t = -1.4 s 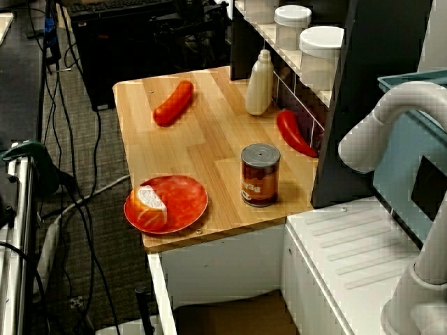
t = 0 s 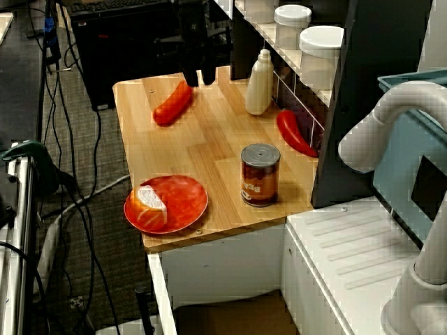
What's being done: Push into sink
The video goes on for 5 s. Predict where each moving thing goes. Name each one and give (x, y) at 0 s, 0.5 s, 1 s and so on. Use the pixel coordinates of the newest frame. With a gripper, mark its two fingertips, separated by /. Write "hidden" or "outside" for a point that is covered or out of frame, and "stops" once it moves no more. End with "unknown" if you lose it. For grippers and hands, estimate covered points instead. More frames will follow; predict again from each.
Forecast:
orange can of beans: (260, 175) (260, 175) (260, 175) (260, 175) (260, 175) (260, 175) (260, 175) (260, 175) (257, 197) (251, 253) (244, 309)
black robot gripper: (193, 86)/(209, 84) (211, 90)/(221, 88) (223, 98)/(233, 97) (231, 110)/(241, 108) (240, 120)/(249, 119) (245, 130)/(255, 129) (248, 136)/(257, 135) (250, 140)/(259, 138) (255, 159)/(264, 157) (261, 183)/(271, 183) (267, 208)/(277, 208)

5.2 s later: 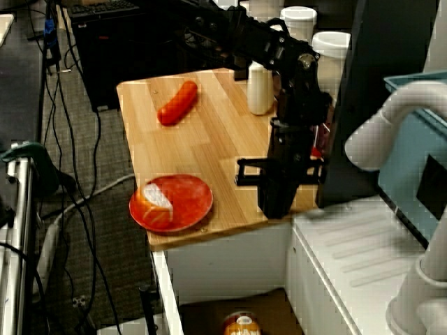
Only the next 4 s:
orange can of beans: (242, 331) (278, 329) (285, 329) stops
black robot gripper: (270, 218)/(279, 218) (260, 214)/(269, 214) (241, 191)/(251, 191) (221, 164)/(230, 164) (200, 135)/(221, 135) (189, 131)/(228, 129) stops

